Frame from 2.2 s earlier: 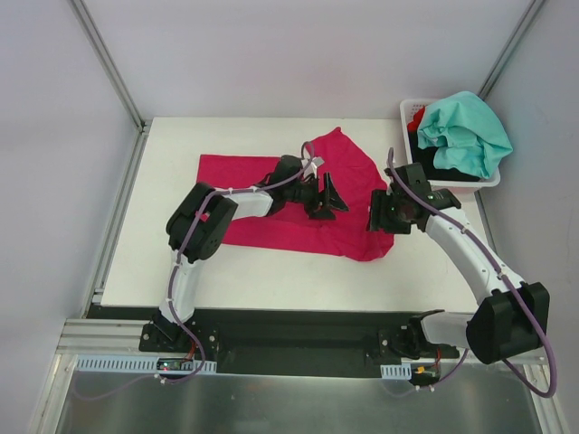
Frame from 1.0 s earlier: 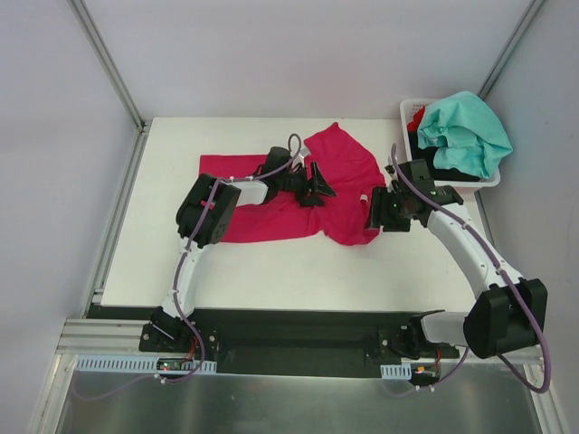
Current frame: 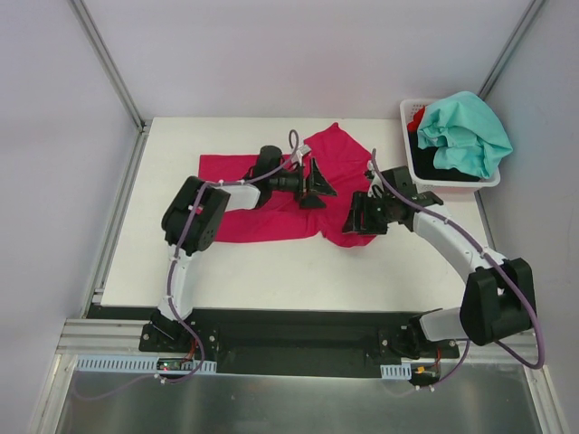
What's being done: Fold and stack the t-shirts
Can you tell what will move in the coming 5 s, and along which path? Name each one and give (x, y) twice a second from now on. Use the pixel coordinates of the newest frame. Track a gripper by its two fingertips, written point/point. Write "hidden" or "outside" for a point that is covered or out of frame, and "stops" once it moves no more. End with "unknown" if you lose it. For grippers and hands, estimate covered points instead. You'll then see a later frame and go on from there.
robot's left gripper: (326, 203)/(336, 191) (276, 189)/(297, 181) (255, 205)/(280, 197) (245, 210)/(271, 202) (208, 235)/(232, 220) (196, 240)/(219, 222) (180, 242)/(204, 222) (193, 217)/(219, 199) (226, 222)/(247, 206) (224, 223)/(244, 206) (220, 226)/(240, 209)
robot's right gripper: (343, 231)/(357, 232) (325, 229)/(337, 230) (332, 228)/(346, 228) (342, 233)/(358, 233) (345, 233)/(361, 233) (354, 238)/(371, 237) (363, 239)/(380, 238) (356, 214)/(375, 213) (347, 219)/(366, 219) (341, 217)/(361, 218) (341, 213)/(357, 217)

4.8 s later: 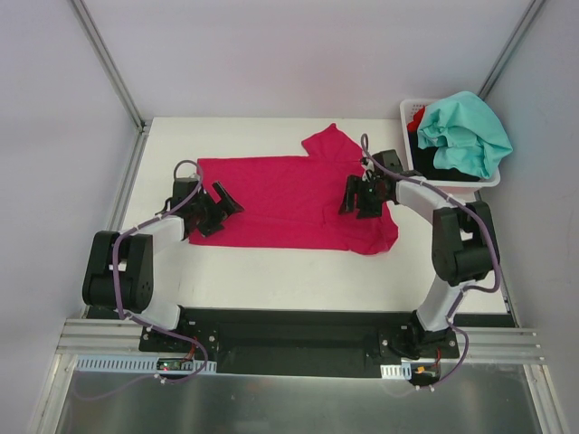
robot's left gripper: (222, 226)/(242, 209) (213, 230)/(233, 213) (210, 233)/(231, 215) (210, 233)/(231, 215) (210, 233)/(231, 216) (208, 233)/(228, 215) (207, 234)/(227, 215) (216, 221)/(237, 204) (223, 224)/(245, 207) stops
robot's right gripper: (339, 213)/(356, 216) (348, 212)/(364, 216) (338, 211)/(355, 213) (341, 248)/(358, 251) (346, 247)/(363, 251) (359, 242)/(377, 246) (364, 232)/(383, 235) (360, 205)/(375, 207) (367, 189)/(379, 193) (362, 194)/(373, 198) (361, 194)/(366, 196)

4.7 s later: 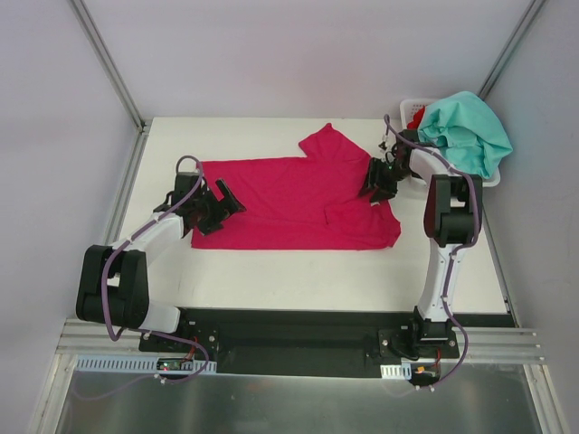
robot's right gripper: (359, 196)/(370, 200) (361, 195)/(365, 196) (361, 188)/(362, 188) (361, 189)/(364, 191) (366, 192)/(371, 194) (367, 195)/(371, 196) (369, 194)/(369, 194) (363, 181)/(363, 181) (357, 186)/(369, 189) (347, 185)/(360, 187) (345, 199)/(358, 201)

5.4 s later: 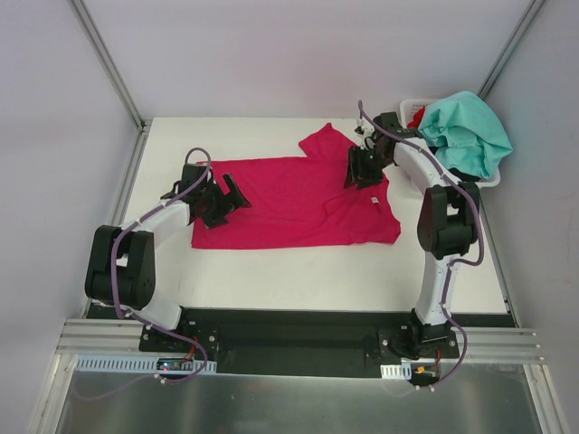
robot's left gripper: (228, 220)/(251, 204) (226, 219)/(248, 204) (218, 219)/(239, 202) (206, 217)/(227, 198) (195, 212)/(214, 192) (200, 212)/(214, 196) (205, 214)/(209, 210) (199, 214)/(204, 209) (199, 215)/(204, 210) (202, 211)/(202, 211) (198, 208)/(199, 208)
robot's right gripper: (345, 187)/(357, 188) (346, 216)/(356, 218) stops

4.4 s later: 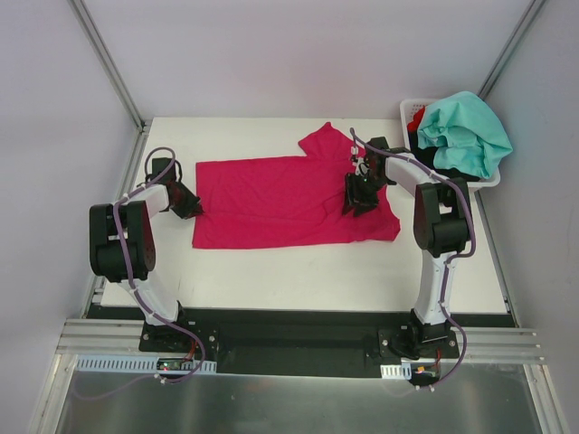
robot's left gripper: (202, 211)/(202, 210) (199, 209)/(199, 208) (197, 211)/(197, 211) (196, 210)/(196, 210) (195, 209)/(195, 209) (191, 209)/(191, 209) (190, 209)/(191, 209) (180, 220)/(201, 200) (190, 190)/(215, 171) (207, 226)/(232, 209) (210, 230)/(234, 212)
robot's right gripper: (343, 214)/(354, 215) (343, 214)/(353, 216) (344, 215)/(354, 216) (347, 216)/(358, 217) (347, 215)/(360, 216) (346, 214)/(359, 216) (346, 215)/(359, 216) (346, 215)/(359, 216) (349, 211)/(364, 212) (360, 229)/(376, 231) (365, 235)/(381, 236)

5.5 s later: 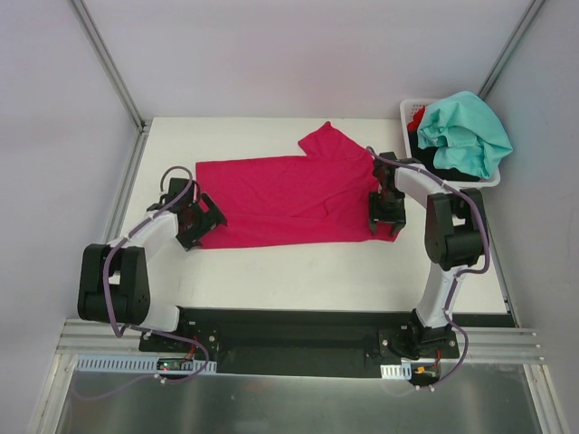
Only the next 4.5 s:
robot's left gripper: (201, 243)/(225, 224) (190, 250)/(214, 230) (202, 197)/(227, 179) (214, 210)/(238, 196) (209, 194)/(234, 180) (203, 206)/(229, 192) (203, 186)/(232, 177) (200, 198)/(228, 190) (202, 209)/(230, 201) (200, 219)/(228, 211)
robot's right gripper: (375, 233)/(391, 234) (378, 235)/(395, 236) (370, 192)/(388, 193) (352, 204)/(368, 206) (345, 186)/(361, 186) (345, 197)/(362, 197) (345, 194)/(362, 194) (347, 202)/(364, 202) (350, 211)/(368, 211) (352, 227)/(370, 227)

